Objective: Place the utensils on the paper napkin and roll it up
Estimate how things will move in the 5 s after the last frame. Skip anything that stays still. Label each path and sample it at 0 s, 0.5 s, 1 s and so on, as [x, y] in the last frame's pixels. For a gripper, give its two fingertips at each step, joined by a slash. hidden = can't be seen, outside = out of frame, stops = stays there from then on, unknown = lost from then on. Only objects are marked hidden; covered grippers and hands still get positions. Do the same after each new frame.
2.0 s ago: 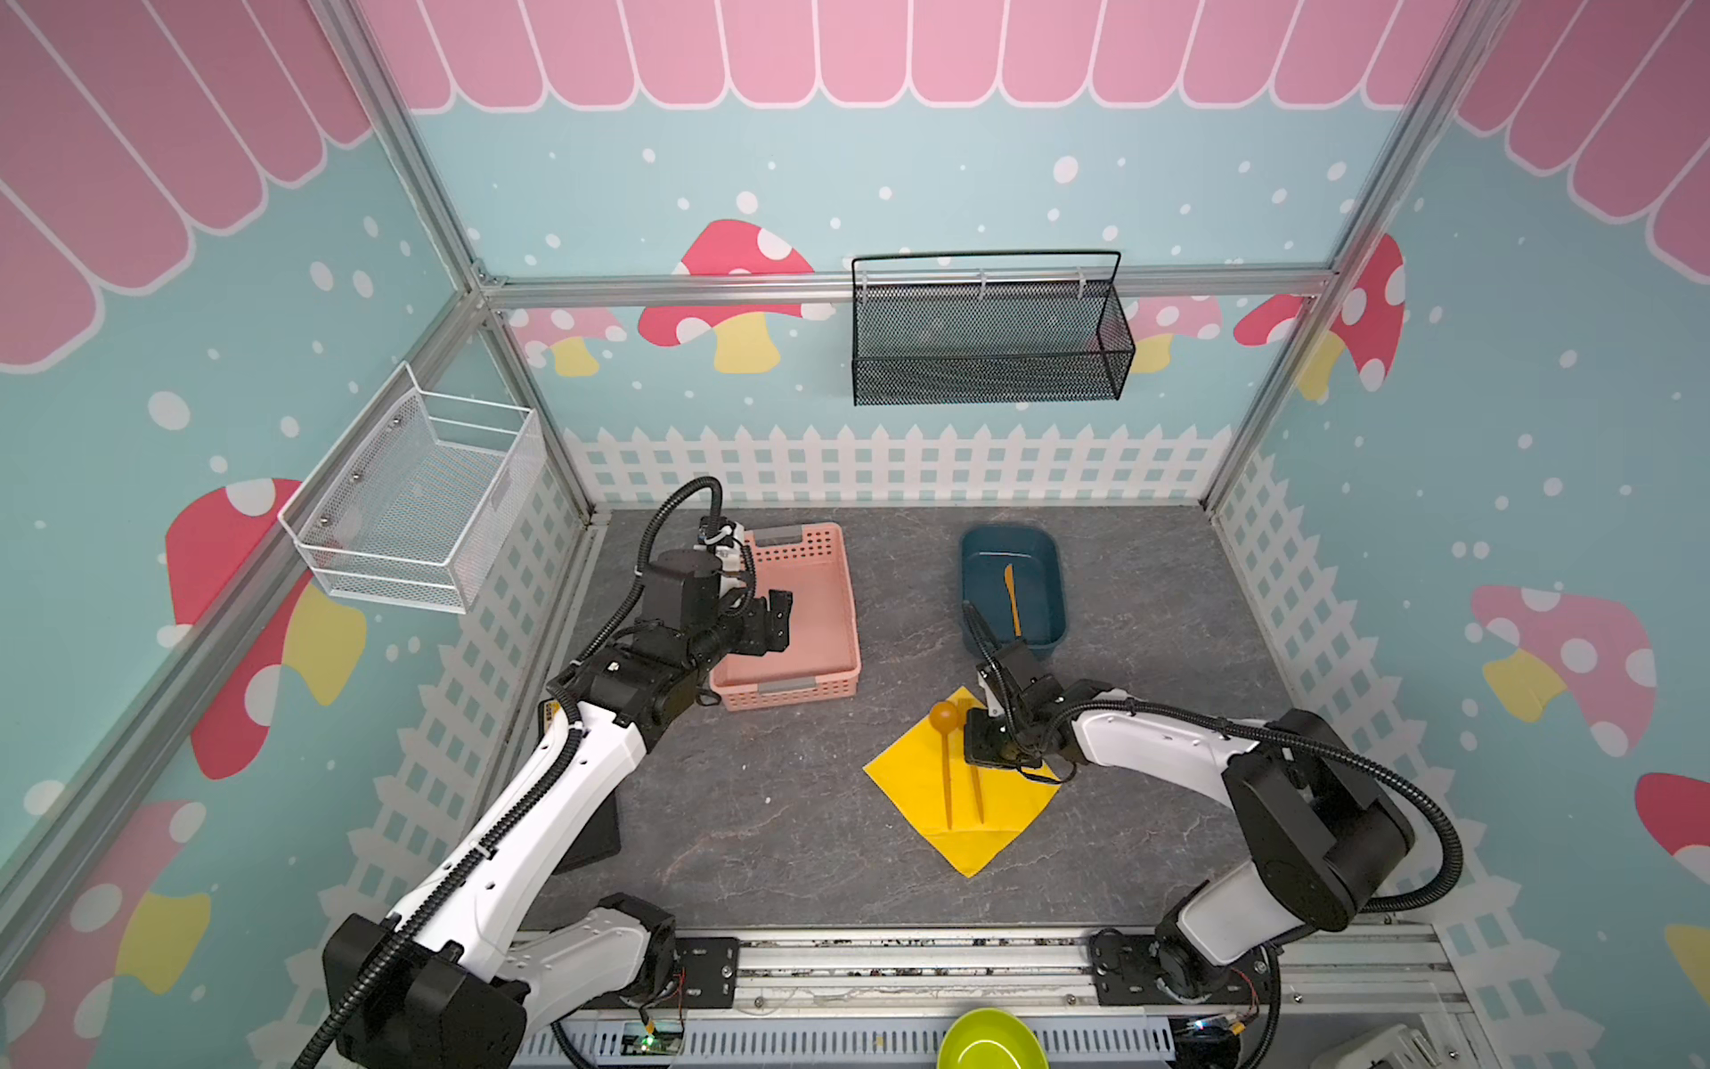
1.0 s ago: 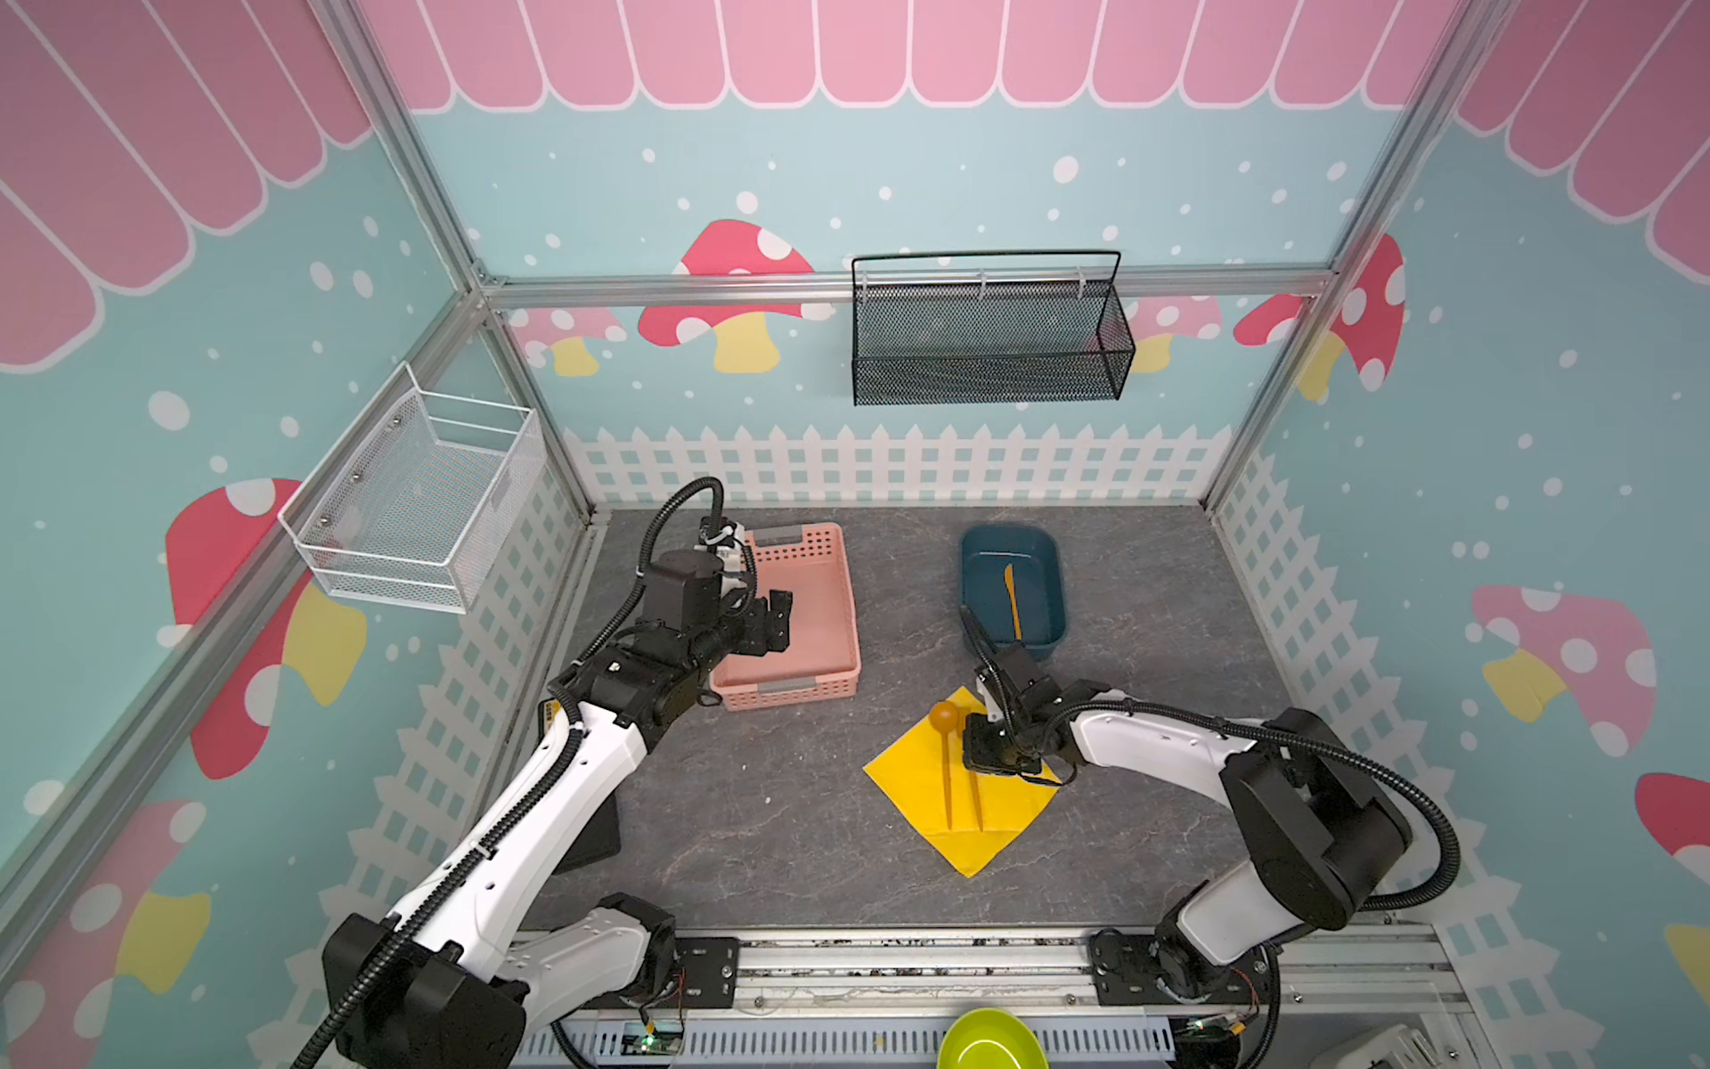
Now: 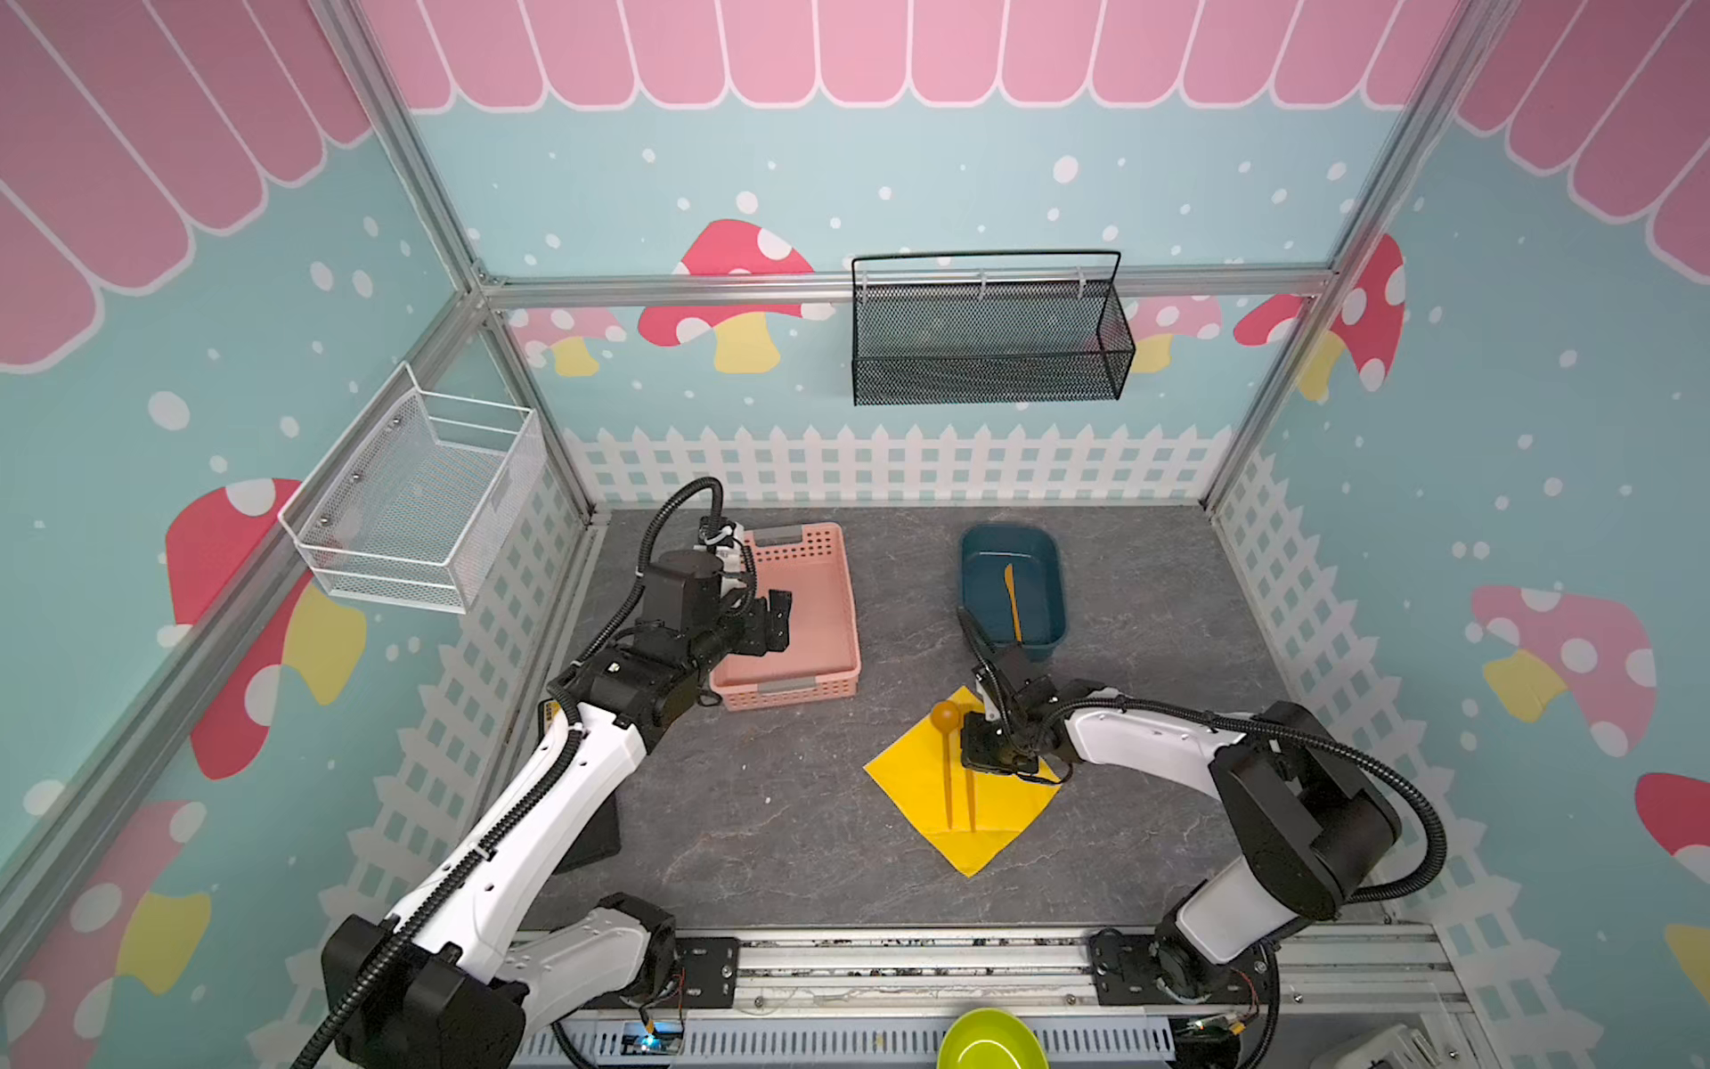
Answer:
robot's right gripper: [964, 757]/[969, 758] [962, 755]/[967, 756] [962, 749]/[967, 749] [961, 749]/[967, 751] [958, 742]/[975, 745] [959, 682]/[977, 684] [977, 610]/[995, 612] [999, 593]/[1014, 594] [1001, 601]/[1015, 602] stops

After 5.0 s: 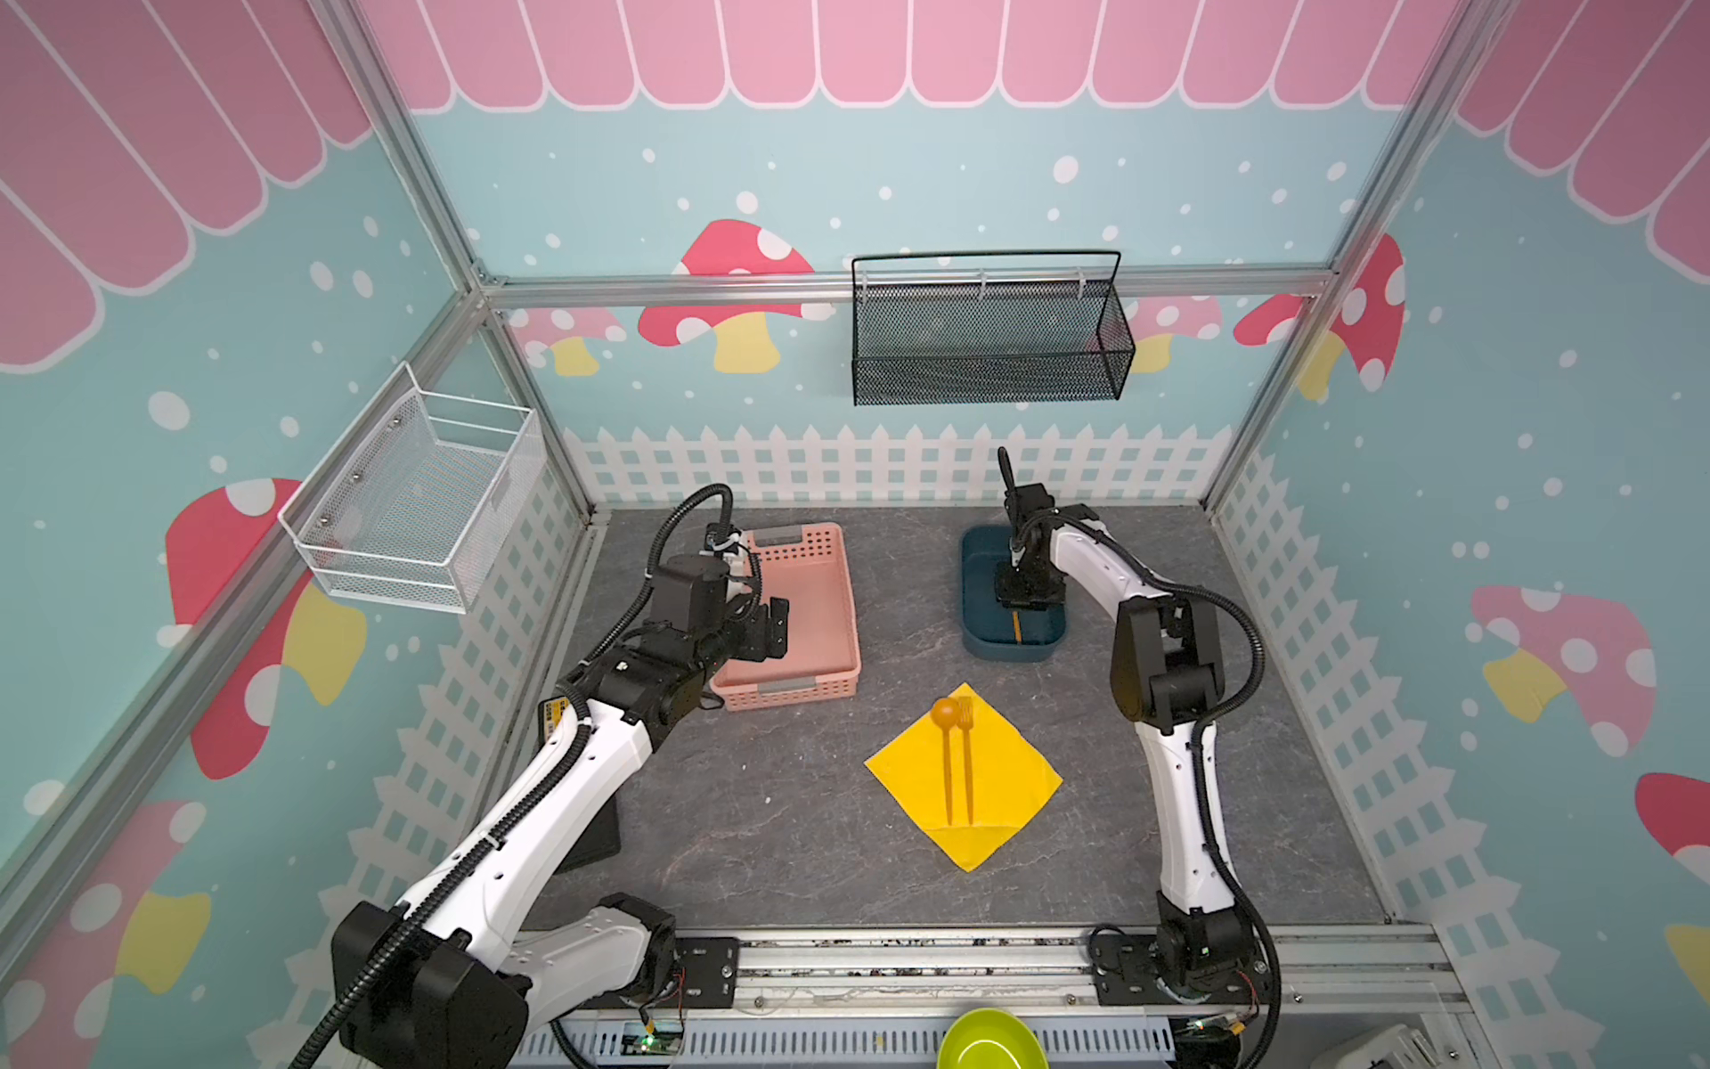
orange plastic knife: [1013, 601] [1013, 601] [1013, 601] [1011, 601] [1010, 600] [1012, 592] [1009, 597] [1009, 672] [1012, 744] [993, 748] [989, 759]
robot's right gripper: [1010, 607]/[1022, 607] [1011, 610]/[1021, 610] [1011, 612]/[1019, 612] [1012, 612]/[1015, 612] [1012, 606]/[1014, 606] [1012, 586]/[1014, 586] [1010, 581]/[1012, 581] [1008, 674]/[1010, 674] [1006, 749]/[1008, 749] [988, 748]/[991, 748] [988, 758]/[990, 758]

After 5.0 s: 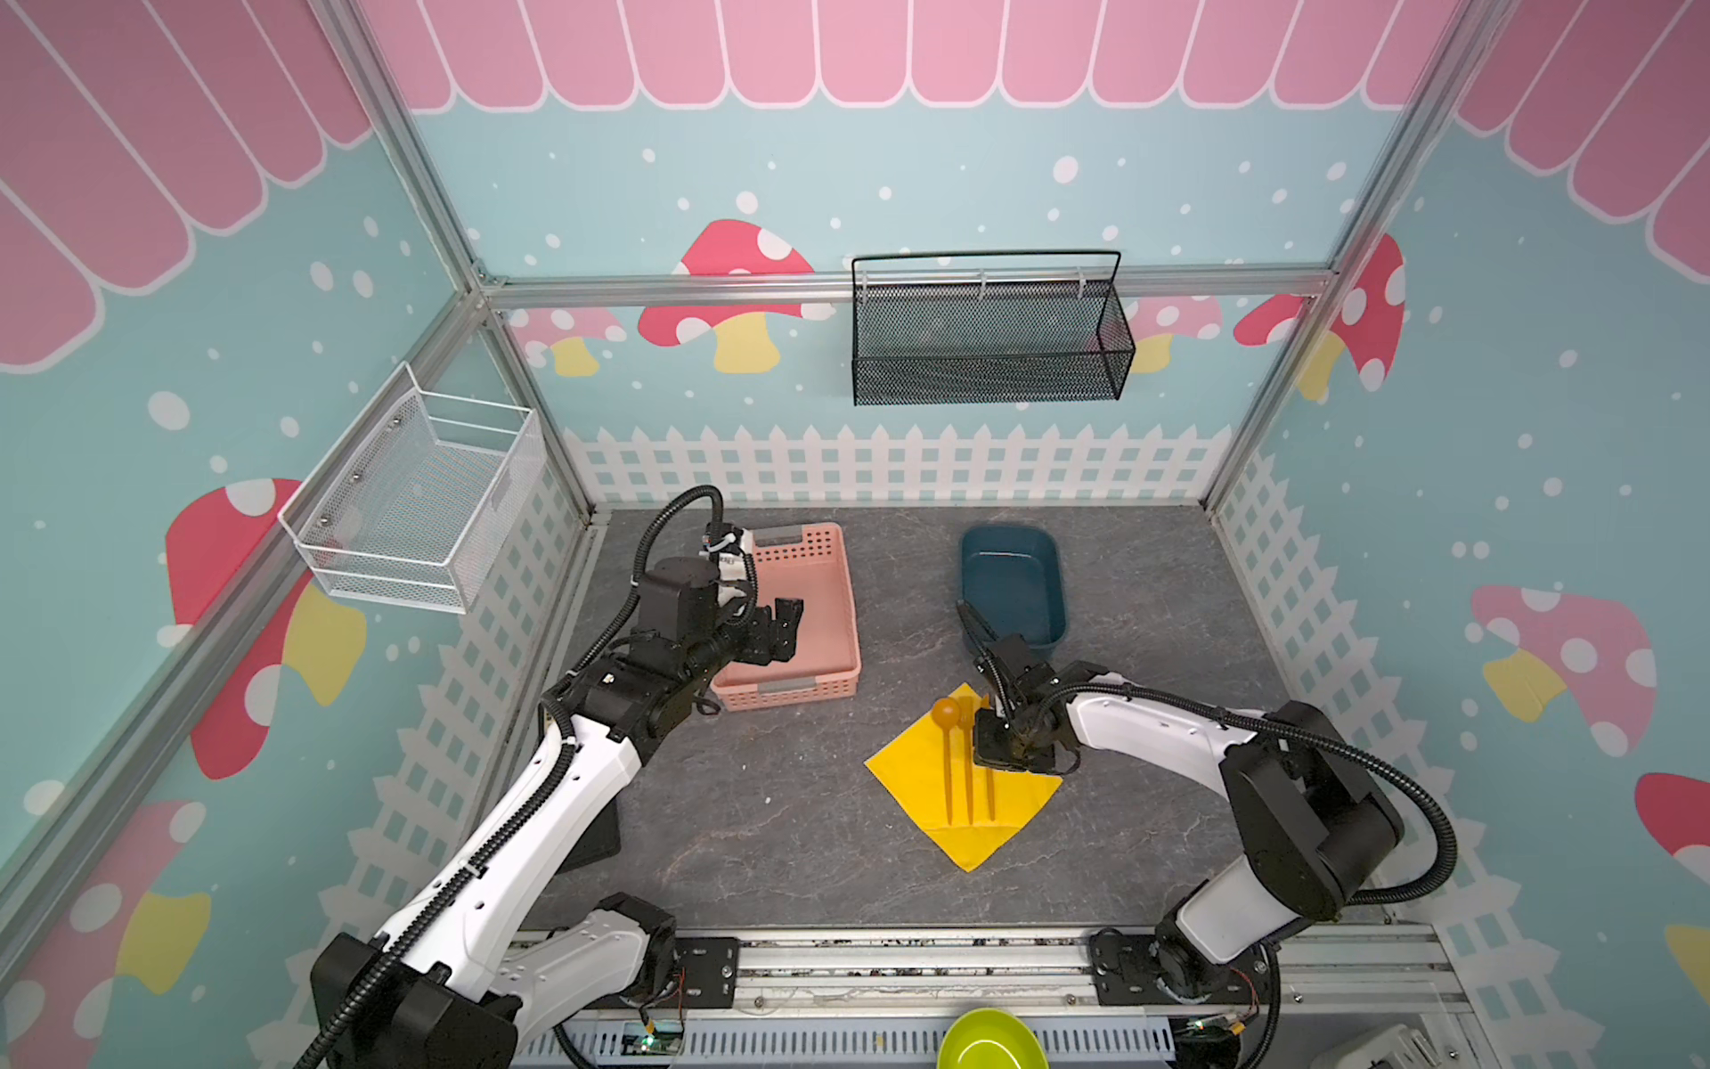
robot's left gripper: [734, 596]/[799, 605] [734, 596]/[799, 605] [734, 596]/[799, 605] [734, 596]/[799, 605] [733, 596]/[798, 604] [733, 596]/[798, 604] [733, 596]/[798, 605] [733, 596]/[798, 604] [741, 598]/[807, 609] [814, 648]/[864, 656] [890, 724]/[908, 727]
robot's right gripper: [987, 758]/[989, 758] [984, 759]/[986, 760] [983, 760]/[986, 761] [982, 760]/[986, 761] [982, 763]/[987, 763] [982, 763]/[986, 764] [979, 762]/[987, 764] [976, 763]/[988, 765] [973, 747]/[994, 750] [981, 739]/[999, 740] [976, 833]/[987, 832]

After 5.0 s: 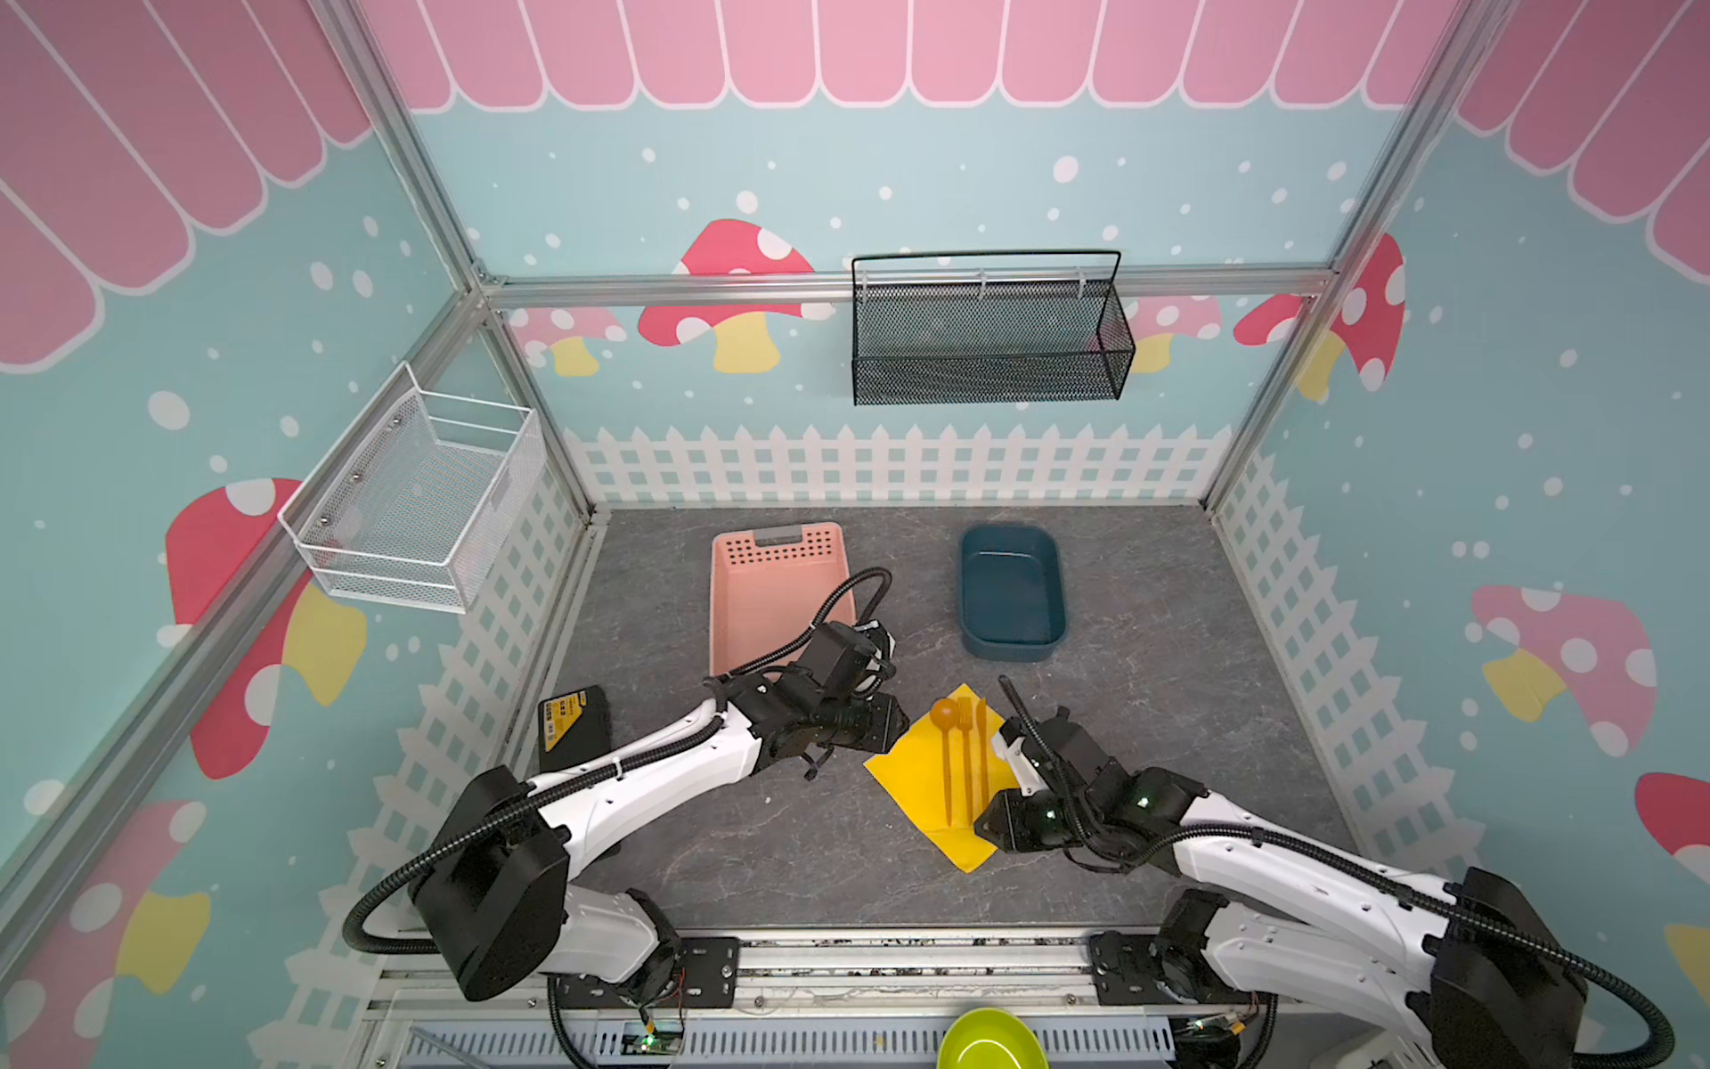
robot's left gripper: [888, 722]/[907, 725] [896, 741]/[908, 743] [893, 740]/[908, 743] [899, 749]/[913, 754] [902, 773]/[916, 779] [918, 806]/[929, 812] [930, 811]/[937, 815] stops
robot's right gripper: [976, 827]/[987, 827] [989, 876]/[992, 876] [979, 868]/[981, 868] [973, 840]/[976, 840] [964, 822]/[967, 822] [970, 818]/[973, 819] [970, 817]/[973, 817] [968, 807]/[971, 807] [970, 802]/[973, 803] [979, 805]/[982, 805] [994, 807]/[997, 808]

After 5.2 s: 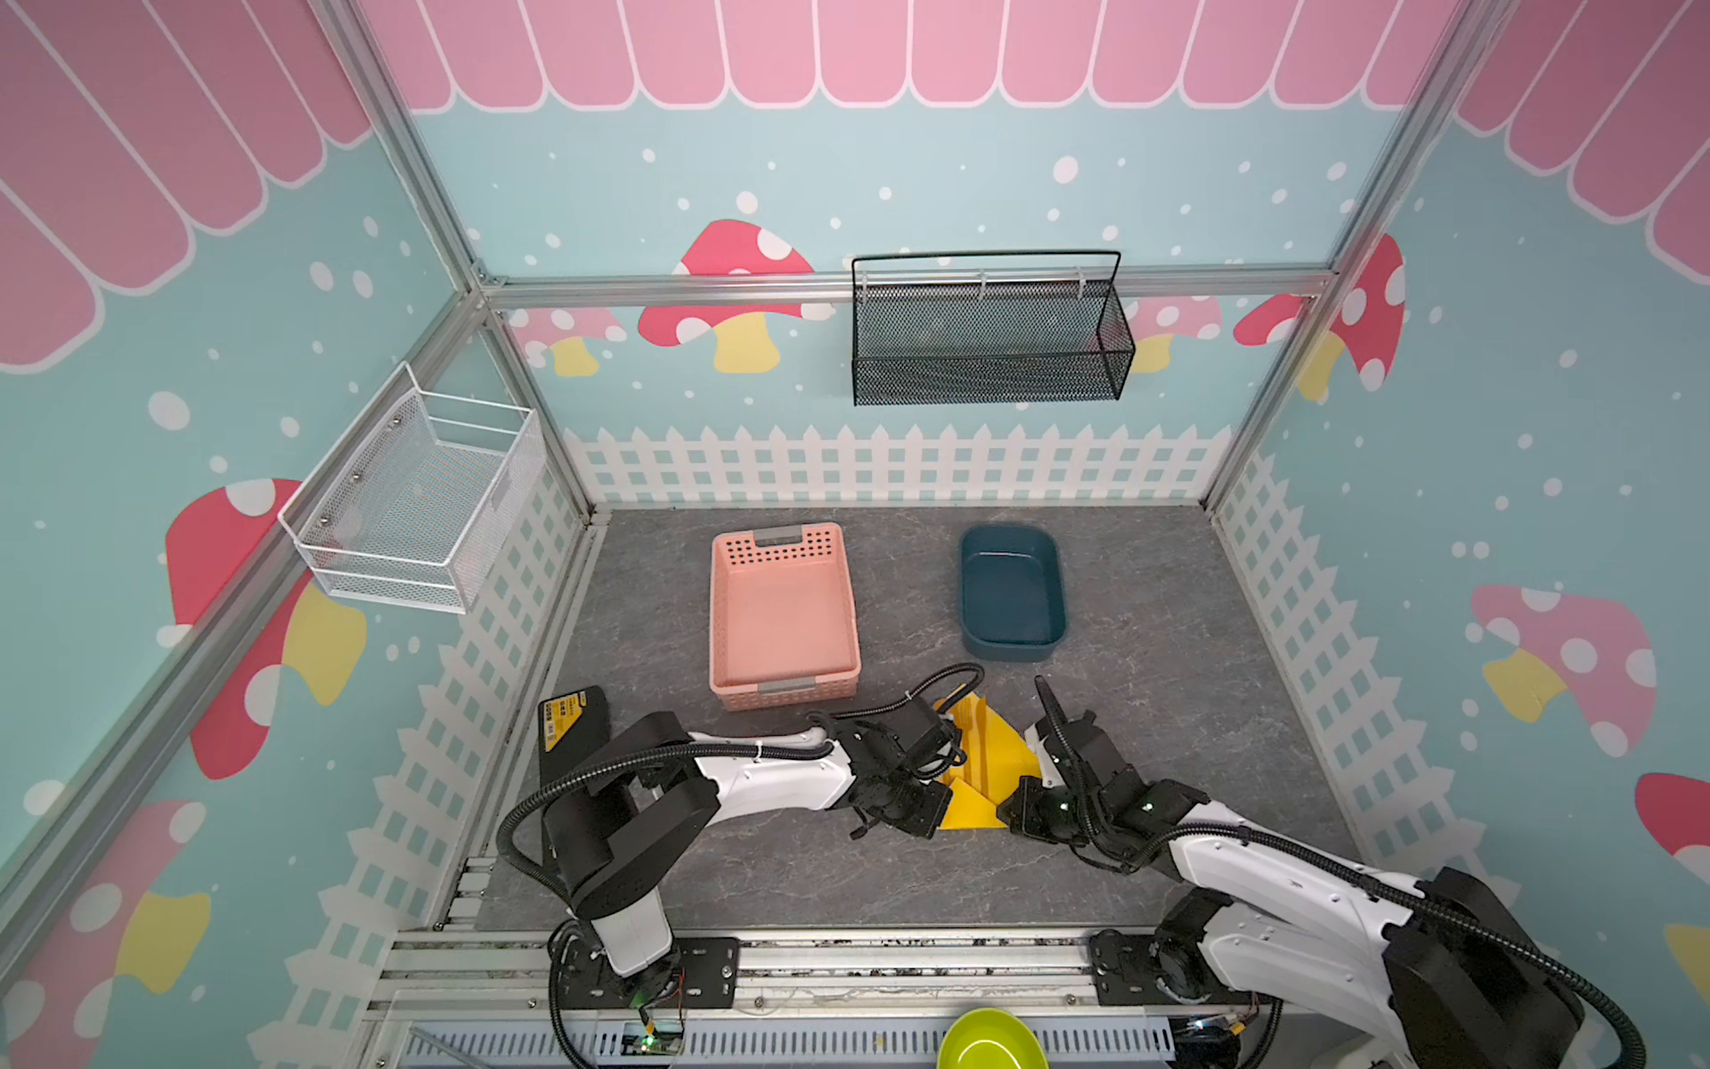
robot's left gripper: [935, 820]/[937, 822] [935, 820]/[936, 821] [935, 820]/[936, 821] [928, 815]/[929, 816] [939, 803]/[940, 803] [964, 797]/[966, 797] stops
robot's right gripper: [998, 812]/[1001, 813] [998, 819]/[1001, 819] [1000, 819]/[1002, 820] [990, 820]/[991, 820] [993, 823]/[995, 823] [993, 822]/[995, 823] [997, 823]/[1000, 824] [997, 822]/[1002, 824] [999, 821]/[1005, 823] [1014, 793]/[1031, 798] [1027, 785]/[1061, 800]

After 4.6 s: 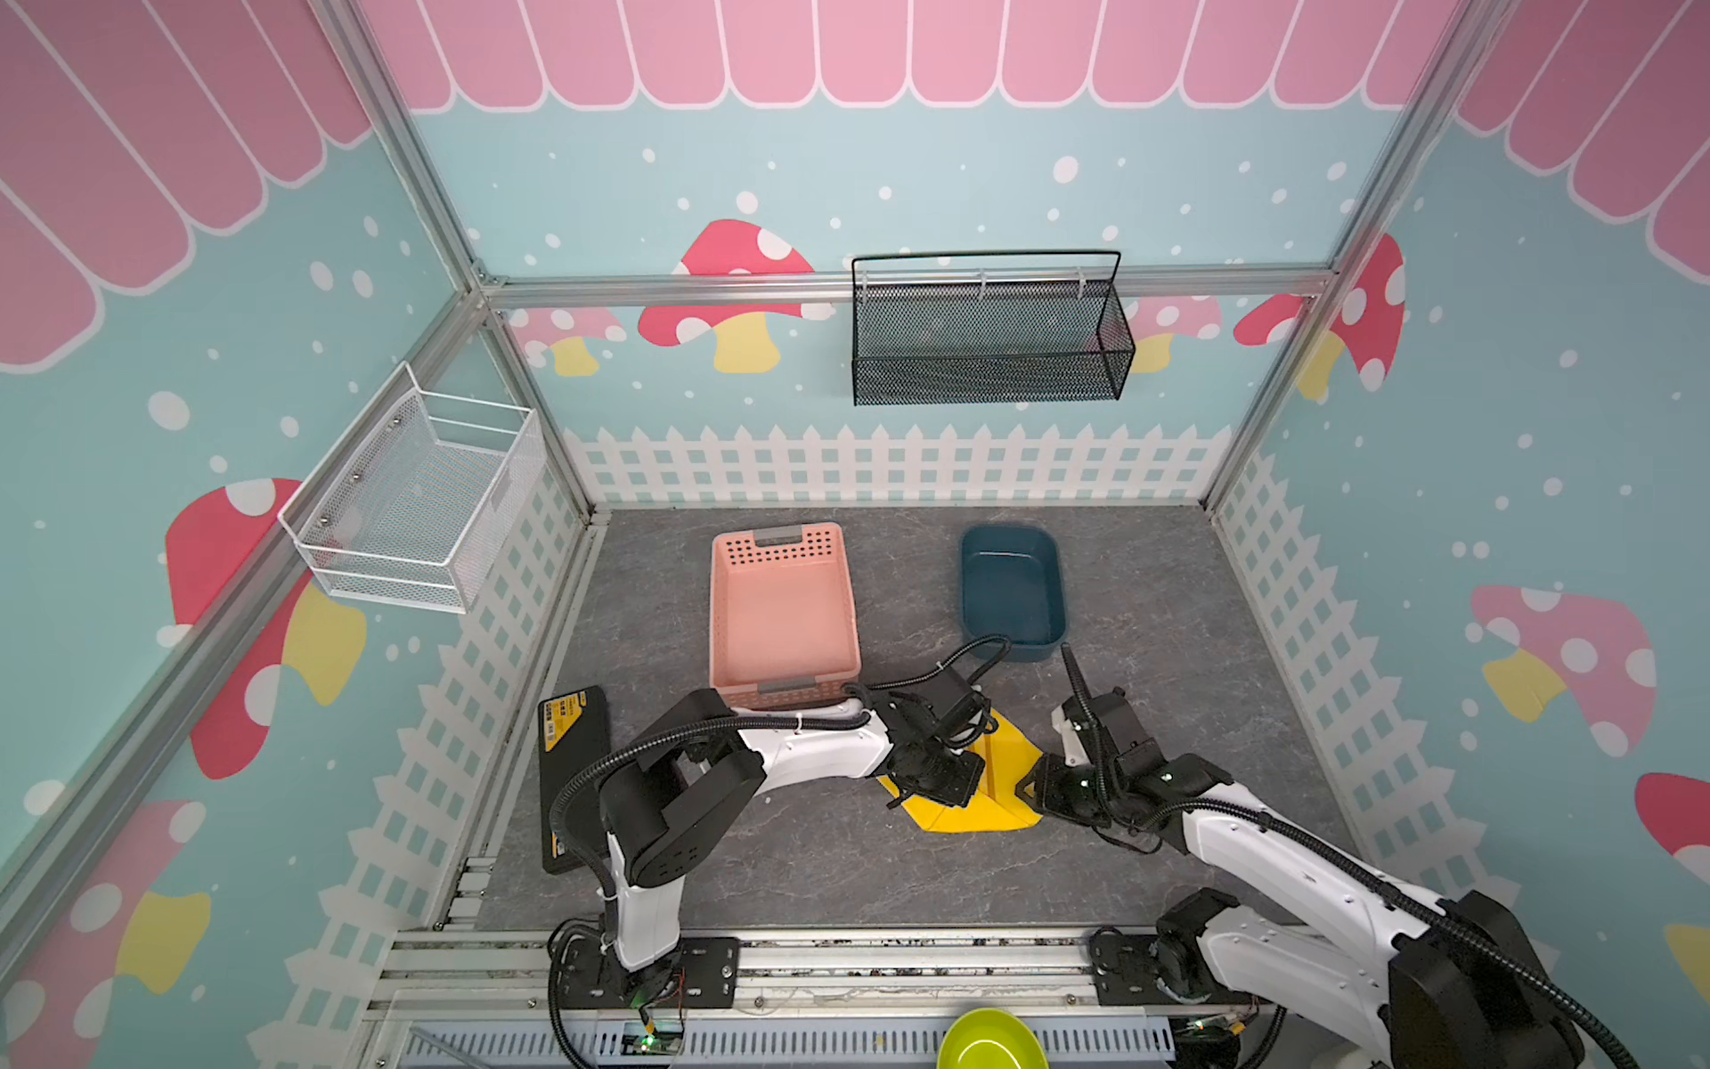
robot's right gripper: [1017, 790]/[1035, 796] [1028, 786]/[1062, 803] [1027, 784]/[1048, 805] [1038, 778]/[1050, 793] [1043, 788]/[1048, 794] [1042, 786]/[1042, 787] [1034, 776]/[1035, 777] [1010, 783]/[1010, 784] [994, 786]/[994, 786] stops

